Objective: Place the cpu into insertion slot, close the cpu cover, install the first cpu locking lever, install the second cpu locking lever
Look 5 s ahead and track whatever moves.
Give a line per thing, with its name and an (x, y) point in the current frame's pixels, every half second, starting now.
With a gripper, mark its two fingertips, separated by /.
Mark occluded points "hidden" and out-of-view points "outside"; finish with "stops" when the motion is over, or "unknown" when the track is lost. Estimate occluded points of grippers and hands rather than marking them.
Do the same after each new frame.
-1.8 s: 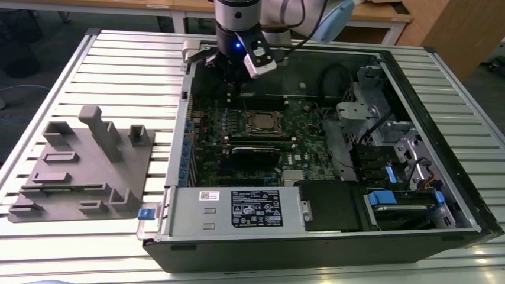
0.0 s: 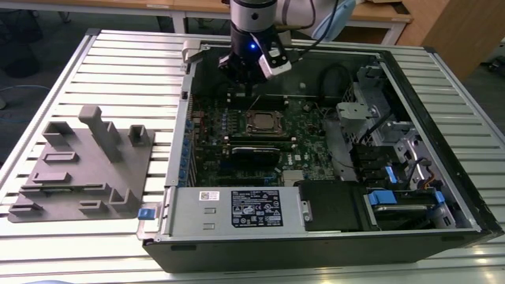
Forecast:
gripper: (249, 97)/(249, 97) (250, 98)/(249, 98) (253, 99)/(253, 99) (254, 98)/(254, 98) (258, 99)/(258, 99) stops

